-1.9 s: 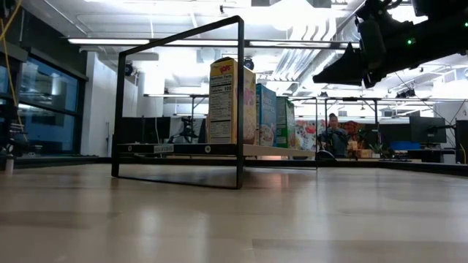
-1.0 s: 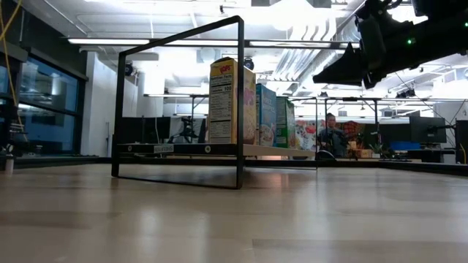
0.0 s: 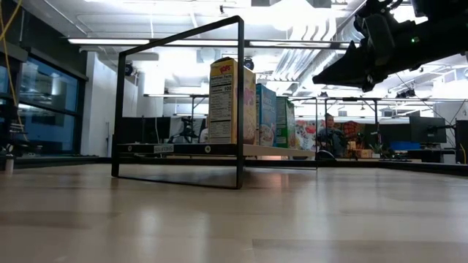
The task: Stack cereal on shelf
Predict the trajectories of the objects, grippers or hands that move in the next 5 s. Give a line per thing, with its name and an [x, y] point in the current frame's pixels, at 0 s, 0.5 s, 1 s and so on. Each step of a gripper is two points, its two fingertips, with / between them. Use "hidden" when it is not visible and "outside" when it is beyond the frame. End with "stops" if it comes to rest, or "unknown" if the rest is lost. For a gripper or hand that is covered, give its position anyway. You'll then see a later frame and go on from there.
yellow Pops cereal box: hidden hidden hidden hidden hidden hidden hidden [179, 20] [190, 55] [196, 89] [195, 97]
robot's left gripper: outside outside outside outside outside outside outside [171, 5]/outside [186, 50]/[190, 47] [191, 89]/[195, 88] [193, 94]/[198, 93]
robot's right gripper: [313, 79]/[313, 79] [313, 79]/[313, 79] [314, 83]/[314, 83] [314, 83]/[314, 83] [314, 84]/[314, 84] [314, 84]/[314, 84] [314, 84]/[314, 84] [314, 85]/[314, 85] [315, 87]/[315, 87] stops

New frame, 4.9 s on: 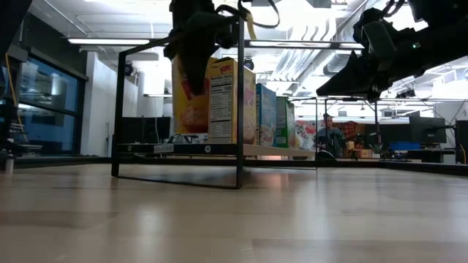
yellow Pops cereal box: [196, 95] [191, 107] [191, 107] [191, 107] [191, 107] [186, 104] [183, 103] stops
black-framed wooden shelf: [222, 131] [221, 131] [221, 131] [221, 131] [221, 131] [214, 130] stops
robot's left gripper: [191, 95]/[196, 94] [184, 109]/[191, 109] [188, 84]/[197, 76] [179, 43]/[181, 34] [172, 95]/[172, 95] [169, 109]/[169, 109] [172, 87]/[172, 87] [150, 92]/[150, 92] [155, 105]/[155, 105] [155, 97]/[155, 97] [170, 95]/[170, 95]

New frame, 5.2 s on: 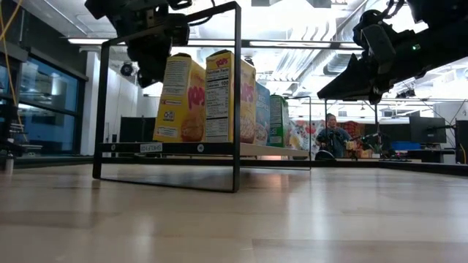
robot's left gripper: [175, 91]/[175, 91] [184, 90]/[184, 90] [177, 73]/[177, 73] outside [98, 7]/[98, 7] [92, 32]/[92, 32] [94, 46]/[94, 46] [94, 46]/[94, 46] [94, 46]/[94, 46] [96, 50]/[96, 50] [97, 53]/[97, 52]
robot's right gripper: [318, 94]/[318, 94] [318, 93]/[318, 94] [318, 94]/[318, 94] [320, 99]/[320, 99] [320, 100]/[320, 100] [320, 85]/[320, 85] [357, 32]/[357, 32] [362, 20]/[362, 20] [358, 68]/[358, 68] [357, 74]/[357, 74] [368, 59]/[368, 59]

